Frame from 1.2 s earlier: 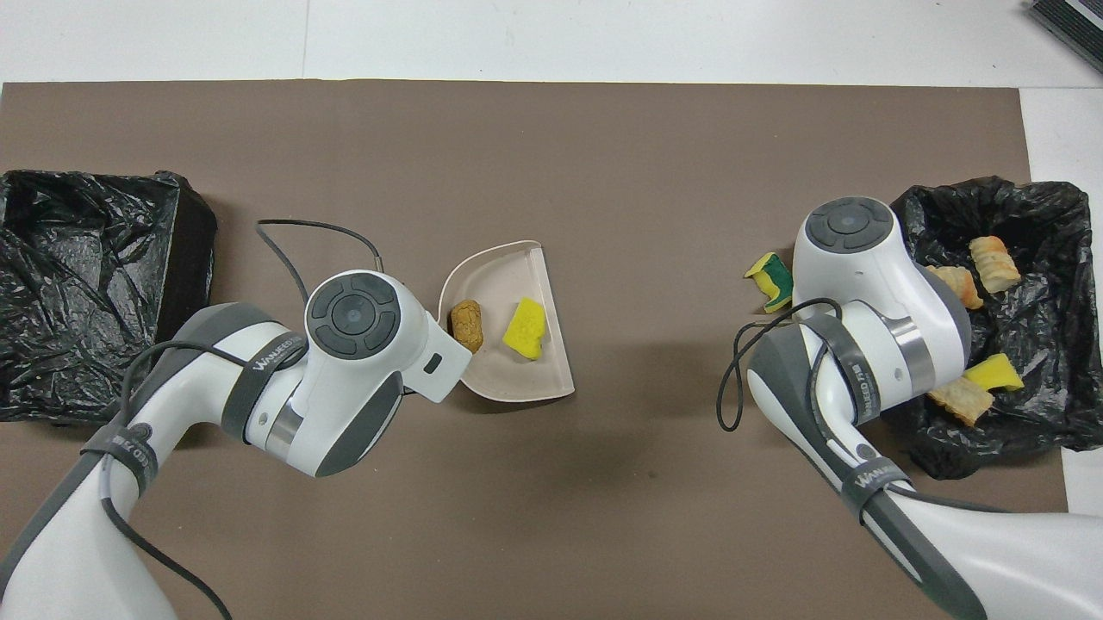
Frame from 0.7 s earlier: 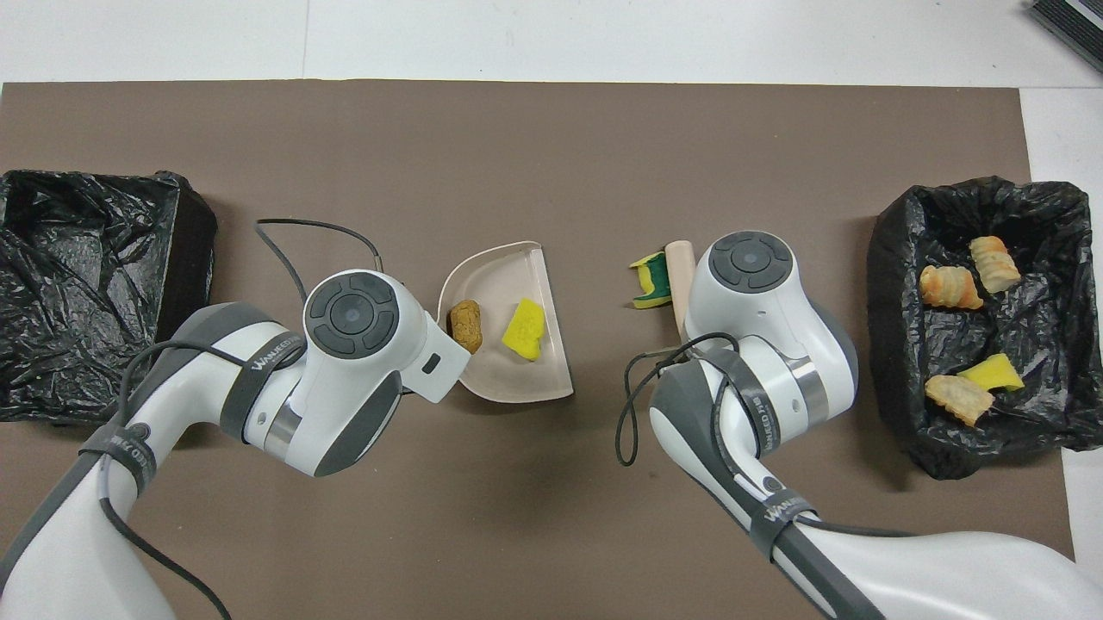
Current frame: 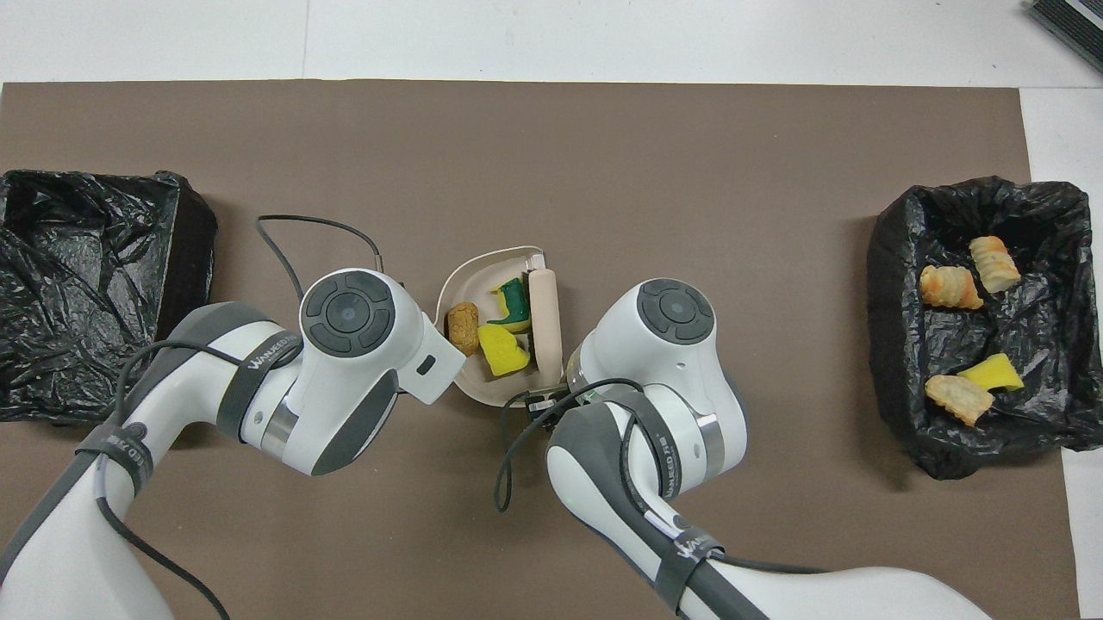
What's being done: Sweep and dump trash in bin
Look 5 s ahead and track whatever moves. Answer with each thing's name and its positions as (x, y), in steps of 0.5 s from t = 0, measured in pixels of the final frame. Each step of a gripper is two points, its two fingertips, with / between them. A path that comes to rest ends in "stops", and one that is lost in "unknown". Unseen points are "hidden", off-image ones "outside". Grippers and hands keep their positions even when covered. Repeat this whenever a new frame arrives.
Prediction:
beige dustpan: (484, 329) (484, 332) (434, 321) (385, 308) (198, 281) (77, 273) (16, 283) hidden (3, 288) (122, 266) (272, 242)
beige hand brush: (553, 372) (589, 365) (639, 357) (658, 355) (633, 374) (610, 390) (566, 421) (542, 460) hidden hidden (538, 472)
green and yellow sponge piece: (510, 305) (519, 310) (475, 301) (429, 289) (256, 258) (138, 247) (62, 259) (90, 254) (107, 251) hidden hidden
yellow sponge piece: (502, 350) (498, 358) (446, 348) (396, 335) (223, 313) (106, 311) (32, 331) (39, 348) hidden hidden (48, 353)
brown nugget: (462, 329) (462, 331) (413, 316) (364, 301) (182, 280) (64, 273) (16, 278) (92, 323) (124, 339) stops
robot's left gripper: (403, 351)/(400, 331) (399, 350)/(399, 329) (358, 331)/(359, 310) (206, 297)/(208, 273) outside outside outside outside outside outside (188, 307)/(170, 289)
robot's right gripper: (561, 426)/(544, 429) (622, 406)/(605, 409) (664, 402)/(646, 406) (672, 415)/(654, 417) (639, 442)/(620, 444) (600, 457)/(581, 458) (576, 476)/(556, 477) (555, 523)/(537, 525) (572, 497)/(511, 501) (666, 384)/(590, 392) (825, 296)/(750, 316)

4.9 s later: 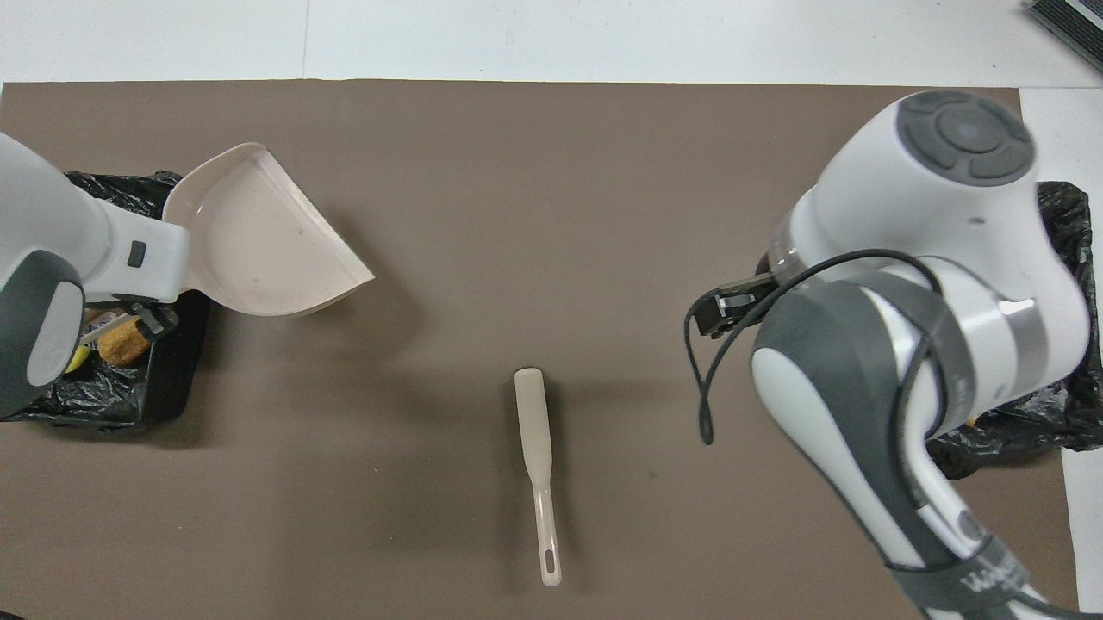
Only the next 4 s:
beige dustpan: (246, 243) (345, 239) (454, 254) (493, 240) (514, 227) stops
robot's left gripper: (144, 308)/(128, 288) (328, 318)/(307, 307) (451, 332)/(429, 328) (500, 286)/(479, 284) (530, 286)/(510, 286) (524, 279)/(473, 276) (395, 240)/(318, 231) (237, 232)/(143, 217) (138, 260)/(35, 239)
robot's right gripper: (775, 318)/(700, 334) (924, 271)/(845, 288) (1030, 267)/(939, 273) (1025, 263)/(935, 267) (1028, 261)/(937, 265) (1027, 261)/(937, 265) (1032, 271)/(941, 274) stops

